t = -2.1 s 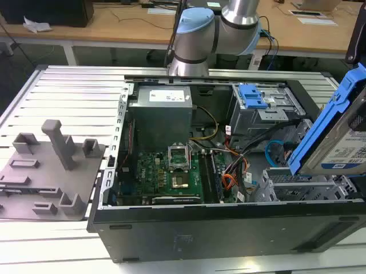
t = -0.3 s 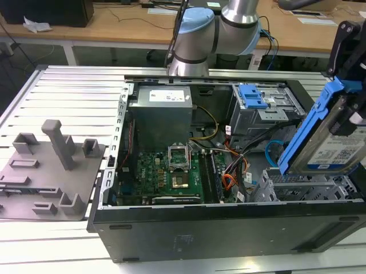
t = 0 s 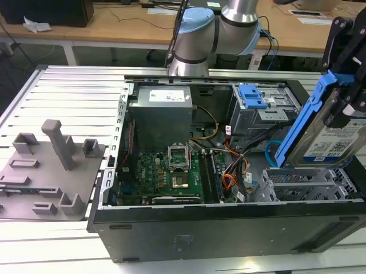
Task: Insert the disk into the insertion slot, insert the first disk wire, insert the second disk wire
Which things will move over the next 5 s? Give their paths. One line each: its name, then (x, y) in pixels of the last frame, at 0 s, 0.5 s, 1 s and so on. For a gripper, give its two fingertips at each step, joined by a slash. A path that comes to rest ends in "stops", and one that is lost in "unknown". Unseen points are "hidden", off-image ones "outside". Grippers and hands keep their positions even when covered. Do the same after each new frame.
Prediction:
hard disk in blue caddy: (335, 126) (332, 128) (330, 132) (328, 136) (326, 140) (324, 144) (321, 147) (319, 151) (317, 154) (314, 157) (307, 169)
gripper: (324, 107)/(334, 121) (322, 110)/(332, 123) (320, 113)/(330, 127) (318, 116)/(327, 130) (317, 120)/(327, 133) (314, 125)/(323, 138) (311, 128)/(320, 141) (307, 134)/(316, 147) (306, 136)/(314, 150) (303, 141)/(310, 154) (301, 143)/(309, 156)

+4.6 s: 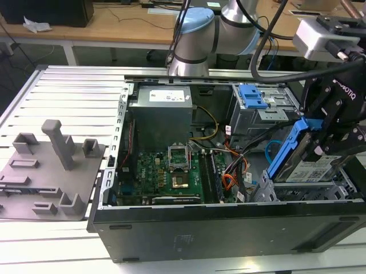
hard disk in blue caddy: (314, 158) (305, 171) (296, 185) (292, 190) stops
gripper: (302, 141)/(310, 155) (301, 143)/(309, 156) (301, 141)/(310, 158) (303, 147)/(306, 152) (305, 149)/(305, 149) (311, 149)/(311, 149) (309, 152)/(309, 152) (305, 157)/(306, 157) (303, 160)/(304, 160) stops

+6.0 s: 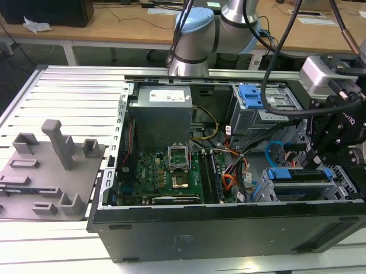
gripper: (309, 161)/(309, 162) (309, 161)/(310, 161) (310, 160)/(310, 160) (311, 158)/(311, 158) (309, 154)/(310, 154) (308, 151)/(308, 151) (308, 150)/(309, 152) (304, 144)/(311, 156) (301, 138)/(307, 150) (296, 131)/(302, 141) (296, 131)/(302, 141)

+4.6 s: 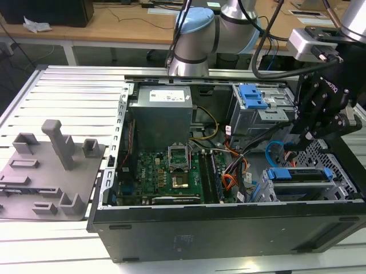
gripper: (296, 131)/(302, 141) (296, 131)/(302, 141) (295, 133)/(301, 143) (293, 135)/(299, 146) (292, 137)/(298, 148) (293, 137)/(299, 148) (297, 137)/(303, 147) (297, 137)/(303, 147) (300, 141)/(301, 143) (300, 141)/(302, 143) (303, 144)/(305, 146)

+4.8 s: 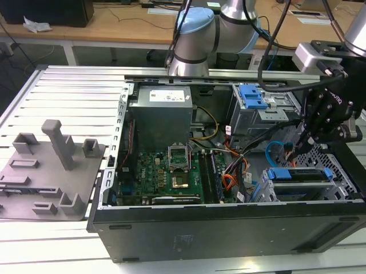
red and orange disk power wire: (291, 159) (293, 159) (294, 159) (295, 160) (296, 160) (298, 161) stops
gripper: (302, 142)/(304, 144) (305, 147)/(306, 149) (309, 153)/(310, 156) (311, 156)/(312, 159) (312, 159)/(314, 162) (313, 159)/(314, 162) (313, 160)/(315, 163) stops

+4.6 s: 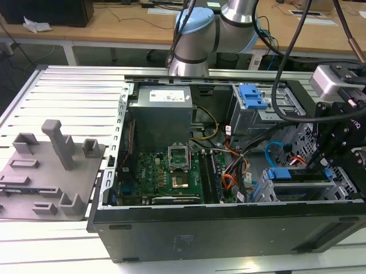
gripper: (314, 161)/(316, 163) (314, 162)/(315, 165) (314, 163)/(315, 165) (314, 158)/(319, 167) (321, 148)/(327, 157) (322, 147)/(328, 156) (325, 151)/(325, 152) (325, 151)/(325, 152) (319, 151)/(319, 152) (309, 152)/(310, 152) (301, 152)/(301, 152)

